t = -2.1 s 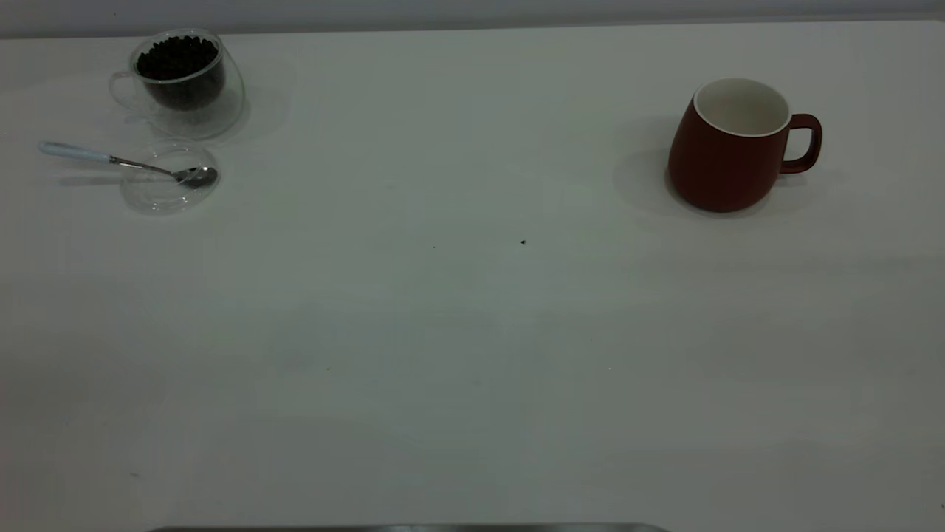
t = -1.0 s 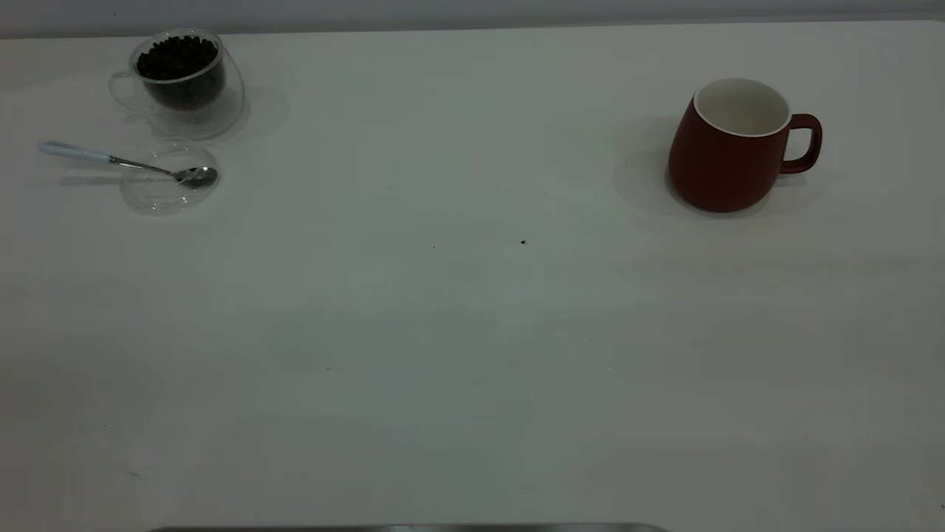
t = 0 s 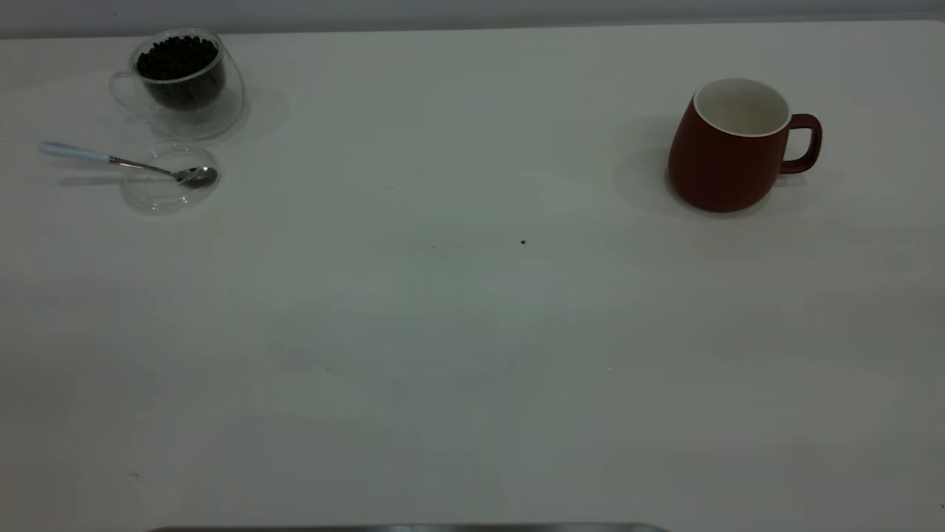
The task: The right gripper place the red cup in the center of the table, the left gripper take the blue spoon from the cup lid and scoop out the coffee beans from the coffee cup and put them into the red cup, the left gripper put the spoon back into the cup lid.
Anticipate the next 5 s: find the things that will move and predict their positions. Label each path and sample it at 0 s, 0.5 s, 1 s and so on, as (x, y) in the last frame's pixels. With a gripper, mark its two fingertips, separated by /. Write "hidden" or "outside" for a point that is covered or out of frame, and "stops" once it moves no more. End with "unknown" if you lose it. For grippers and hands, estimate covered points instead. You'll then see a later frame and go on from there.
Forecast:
red cup: (735, 145) (735, 145) (735, 145) (735, 144) (735, 143) (711, 142) (609, 165) (516, 173) stops
robot's right gripper: outside outside outside (862, 137)/(878, 88) (826, 143)/(837, 96) (768, 151)/(775, 104) (661, 169)/(665, 120) (551, 174)/(565, 124) (567, 53)/(604, 11) outside outside

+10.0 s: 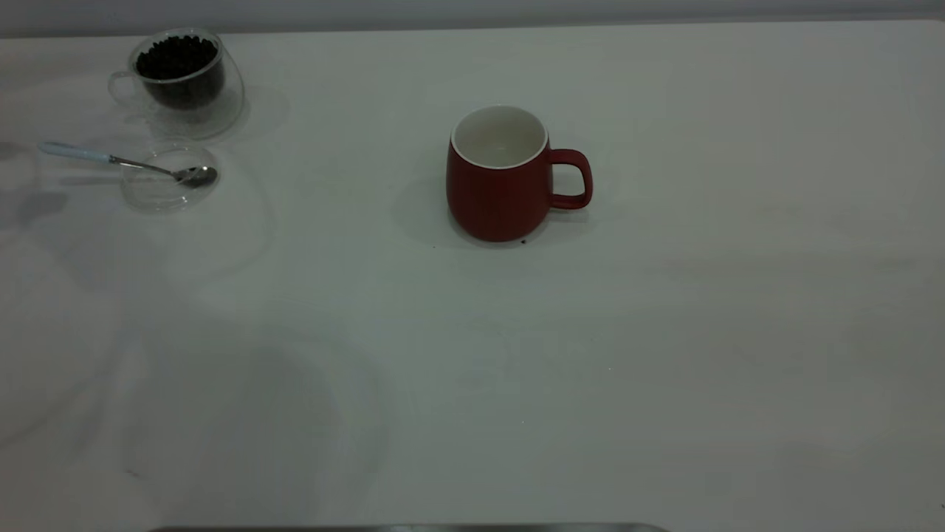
blue-handled spoon: (130, 164) (130, 164) (130, 164) (130, 164) (130, 164) (130, 164) (132, 158) (136, 151) (156, 148) (178, 152) (198, 159)
clear glass cup lid: (170, 177) (170, 177) (170, 177) (170, 177) (170, 177) (170, 177) (171, 177) (174, 177) (192, 179) (213, 182) (234, 186)
robot's left gripper: outside outside/(22, 102) (34, 155)/(55, 124) (64, 167)/(81, 134) (74, 159)/(88, 125) (83, 158)/(97, 121) (86, 150)/(93, 131) (74, 127)/(81, 107) (90, 112)/(95, 98) (115, 115)/(122, 100) (141, 138)/(149, 123)

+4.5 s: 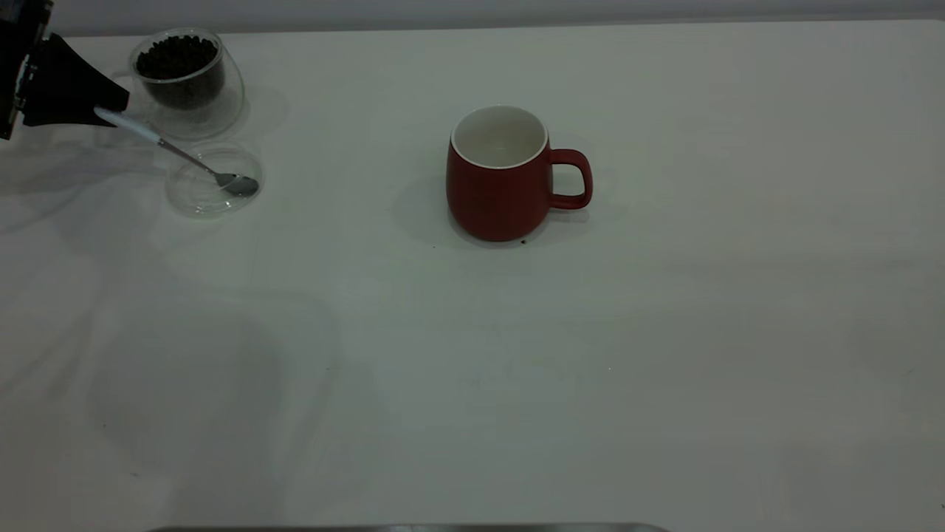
blue-handled spoon: (179, 152) (198, 160) (218, 167) (223, 153) (219, 126) (200, 89) (173, 37) (111, 11) (65, 6) (23, 15) (52, 45)
clear glass cup lid: (214, 182) (234, 186) (255, 190) (263, 192) stops
robot's left gripper: (116, 116)/(123, 100) (143, 139)/(150, 124) (166, 144)/(173, 131) (176, 121)/(179, 112) (165, 82)/(169, 72) (142, 43)/(146, 32) outside outside outside outside outside

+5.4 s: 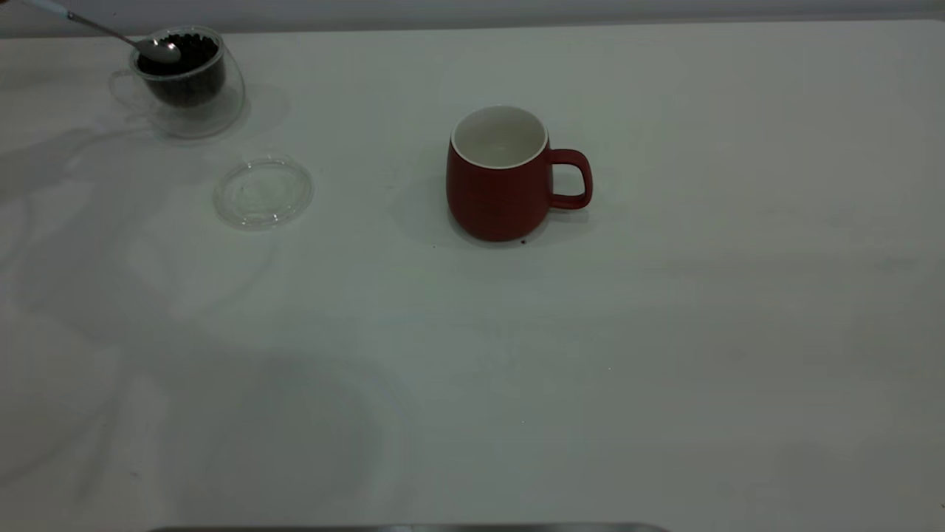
blue-handled spoon: (99, 28) (121, 29) (132, 37) (129, 42) (114, 42) (121, 49) (101, 36) (100, 13) (162, 11) (268, 16) (333, 34)
spoonful of coffee beans: (185, 59) (185, 59) (189, 60) (190, 60) (184, 59) (193, 56) (177, 42) (179, 15) (239, 16) (343, 26) (406, 51)
robot's left gripper: outside outside outside (61, 12)/(64, 3) (38, 14)/(40, 4) (47, 35)/(47, 24) (13, 24)/(12, 13) (14, 3)/outside (75, 2)/outside (194, 0)/outside (300, 7)/outside

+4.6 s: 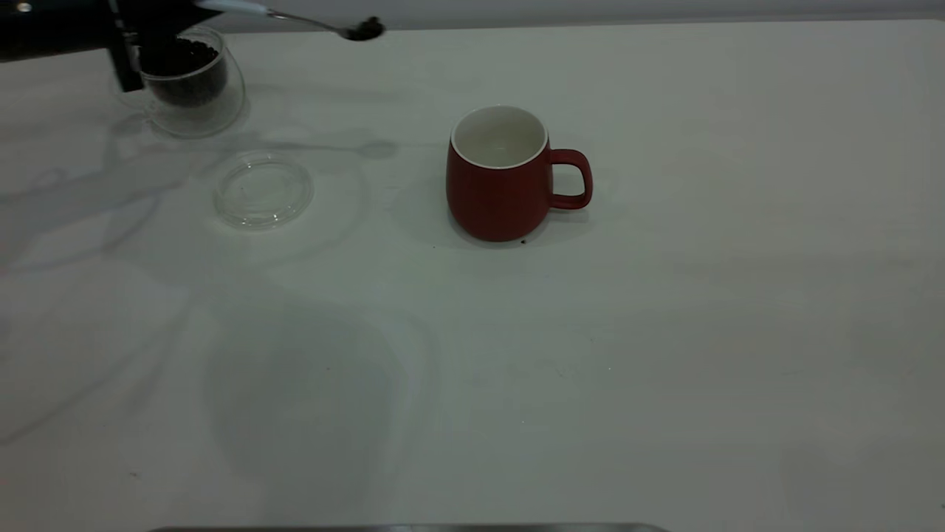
blue-handled spoon: (291, 18) (344, 38) (397, 59) (441, 75) (444, 73) (440, 31) (336, 15) (178, 89) (155, 161) (169, 177) (184, 188)
clear glass cup lid: (263, 192) (263, 192) (263, 192) (263, 192) (263, 192) (263, 192) (263, 192) (263, 192) (263, 192) (253, 204) (252, 210)
spoonful of coffee beans: (366, 28) (416, 57) (466, 85) (506, 108) hidden hidden hidden hidden hidden hidden hidden
robot's left gripper: (217, 1)/outside (319, 10)/outside (376, 32)/(377, 20) (376, 30)/(379, 22) (380, 16)/(382, 13) outside outside (64, 54)/(65, 44) (72, 129)/(75, 120) (94, 159)/(97, 150) (120, 175)/(122, 167)

